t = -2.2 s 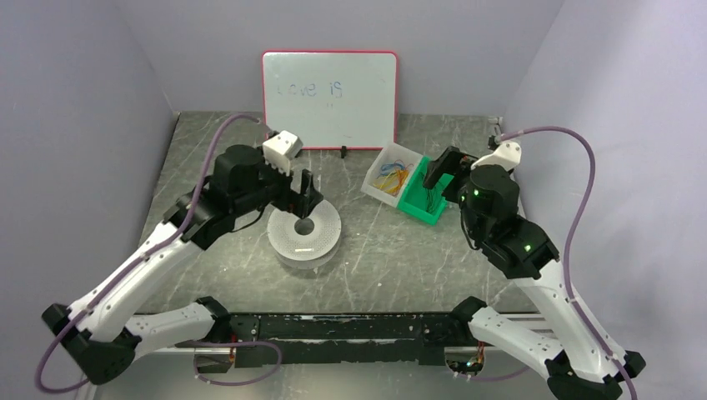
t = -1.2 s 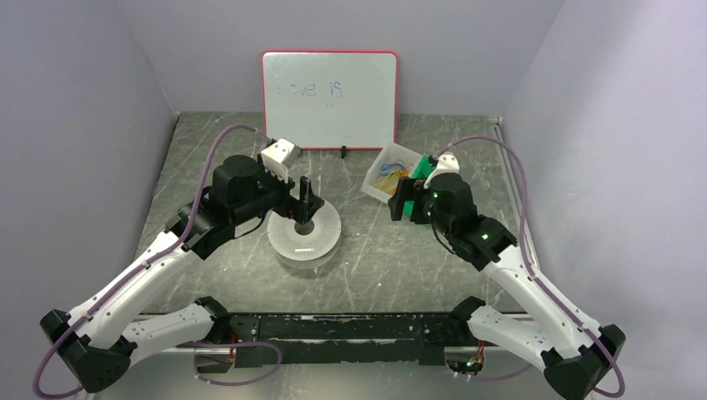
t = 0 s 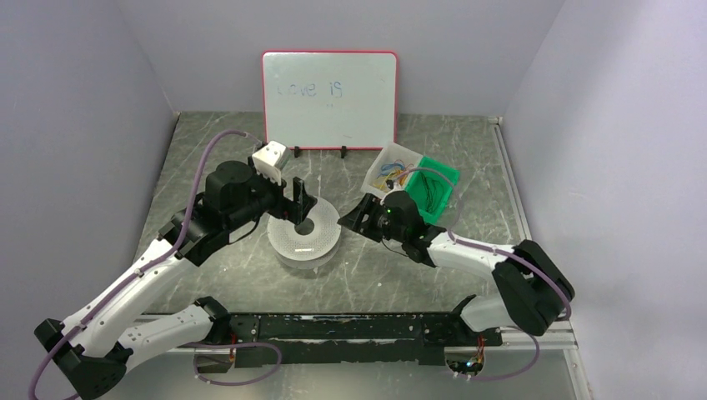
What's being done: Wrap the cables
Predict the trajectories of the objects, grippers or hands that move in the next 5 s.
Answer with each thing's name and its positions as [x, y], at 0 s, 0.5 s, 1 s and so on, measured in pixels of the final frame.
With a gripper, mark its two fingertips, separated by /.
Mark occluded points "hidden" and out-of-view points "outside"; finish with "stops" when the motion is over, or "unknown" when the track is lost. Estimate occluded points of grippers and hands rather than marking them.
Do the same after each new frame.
white cable spool: [304, 233] [304, 233] [303, 232] [302, 226] [320, 218] [338, 211] [345, 214] [351, 213] [358, 207] [360, 202] [360, 199]
robot's right gripper: [339, 221]/[353, 228] [332, 227]/[341, 232] [328, 227]/[331, 229] [325, 219]/[325, 219] [337, 211]/[337, 211] [347, 206]/[347, 206] [344, 210]/[344, 210] [344, 211]/[344, 211] [346, 202]/[346, 202] [348, 198]/[348, 198] [345, 192]/[356, 192]

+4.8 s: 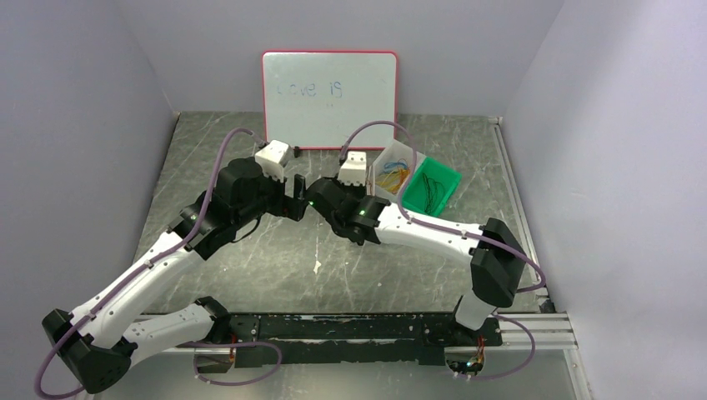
thin black cable: [431, 192] [431, 192] [431, 192] hidden [431, 192] [431, 192] [431, 192] [431, 190] [432, 183] [436, 171] [444, 146]
robot's right gripper: [348, 192]/[354, 193] [343, 192]/[358, 192] [349, 181]/[366, 183] [397, 161]/[413, 165] [420, 171]/[434, 174] [426, 182]/[438, 185] [424, 187]/[432, 189] [425, 191]/[428, 192] [429, 185]/[429, 185] [442, 158]/[442, 158] [449, 136]/[449, 136]

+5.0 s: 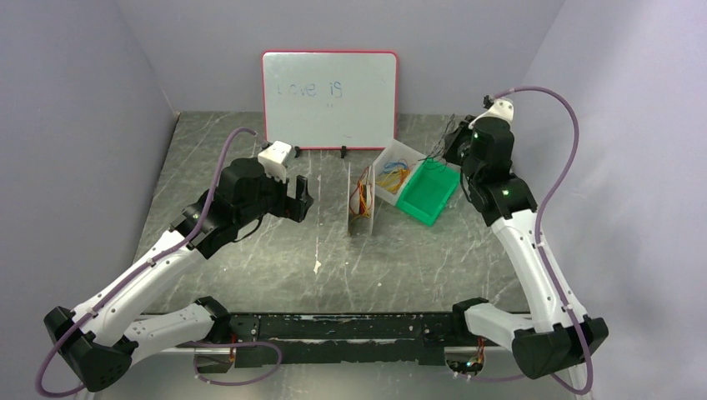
thin black cable: [445, 144] [404, 152] [354, 183] [327, 238] [320, 264] [322, 275] [322, 281] [323, 281] [329, 281] [332, 286] [327, 292]
robot's left gripper: [283, 188]/[313, 200] [289, 183]/[317, 198] [294, 173]/[317, 197] [288, 183]/[307, 213] [301, 218]/[317, 242] [313, 238]/[327, 259] [320, 256]/[333, 272] [325, 269]/[337, 282] [322, 265]/[337, 280] [308, 229]/[332, 246] [289, 218]/[311, 239]
robot's right gripper: [448, 137]/[448, 137] [413, 148]/[413, 148] [367, 183]/[367, 183] [324, 237]/[324, 237] [322, 256]/[322, 256] [328, 261]/[328, 261] [330, 262]/[330, 262] [329, 261]/[329, 261] [337, 261]/[337, 261] [343, 270]/[343, 270] [348, 275]/[348, 275]

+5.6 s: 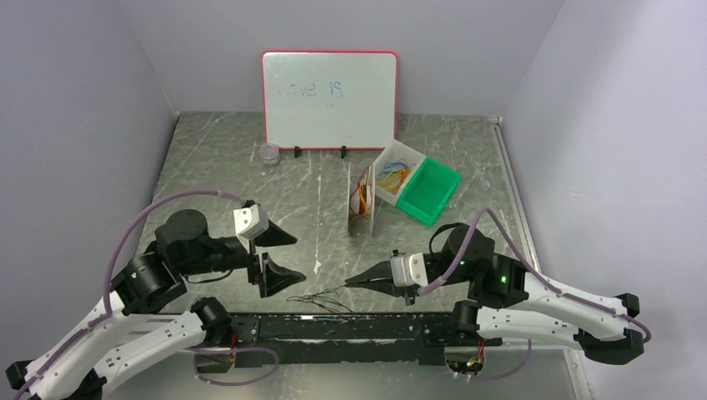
thin black cable: [320, 299] [314, 300] [310, 301] [307, 299] [316, 288] [331, 228] [312, 193] [319, 185] [311, 179] [299, 187] [281, 209]
robot's left gripper: [297, 242]/[306, 275] [311, 261]/[303, 301] [319, 271]/[307, 304] [321, 282]/[315, 296] [320, 281]/[320, 282] [303, 208]/[304, 209] [235, 178]/[236, 178] [184, 178]/[184, 178] [150, 183]/[151, 183] [108, 190]/[109, 190] [56, 199]/[57, 198]
robot's right gripper: [345, 283]/[345, 283] [331, 285]/[331, 285] [325, 282]/[325, 282] [323, 281]/[323, 281] [333, 277]/[333, 277] [363, 230]/[363, 230] [394, 201]/[394, 201] [435, 169]/[435, 169] [491, 160]/[491, 160] [524, 177]/[524, 177] [535, 216]/[535, 216]

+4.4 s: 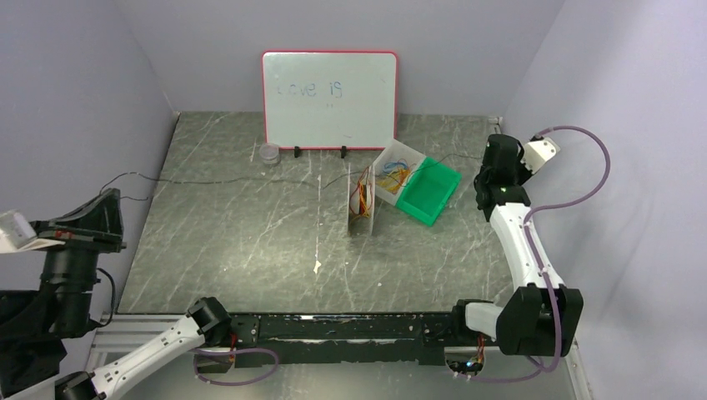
thin black cable: [303, 182] [285, 205] [263, 222] [286, 241] [278, 249] [260, 277] [271, 270] [277, 270] stops
robot's left gripper: [116, 188]/[117, 188] [65, 196]/[66, 196] [11, 212]/[12, 212] [60, 203]/[61, 203] [124, 188]/[125, 188] [175, 186]/[176, 187] [240, 194]/[240, 195] [261, 196]/[262, 197] [268, 195]/[269, 196] [272, 198]/[272, 198] [275, 194]/[276, 195]
robot's right gripper: [519, 174]/[519, 174] [534, 208]/[534, 208] [526, 239]/[526, 239] [524, 217]/[530, 234] [470, 178]/[487, 196] [423, 161]/[442, 167] [337, 208]/[343, 190] [283, 228]/[283, 204] [275, 223]/[274, 207] [276, 219]/[276, 219] [282, 228]/[282, 228]

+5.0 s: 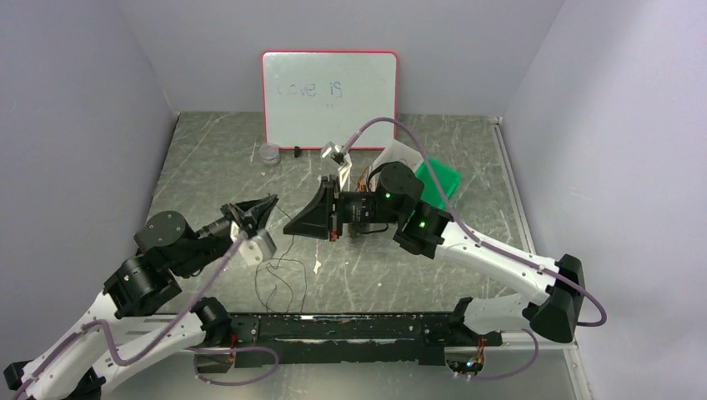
thin black cable: [281, 271] [285, 271] [290, 269] [311, 264] [364, 256] [457, 230] [459, 234] [457, 236] [449, 245] [444, 248] [440, 250]
robot's left gripper: [277, 196]/[277, 197] [287, 199]/[287, 200] [284, 189]/[287, 198] [293, 192]/[298, 204] [300, 194]/[309, 211] [300, 192]/[314, 210] [312, 191]/[327, 203] [315, 190]/[332, 201] [315, 188]/[334, 196] [323, 189]/[341, 195] [334, 195]/[350, 200]
robot's right gripper: [284, 230]/[284, 230] [296, 233]/[296, 233] [311, 232]/[311, 232] [342, 209]/[342, 209] [435, 145]/[435, 145] [518, 123]/[518, 123] [442, 135]/[442, 135] [413, 166]/[413, 166] [388, 207]/[388, 207] [377, 225]/[377, 225] [365, 223]/[365, 223]

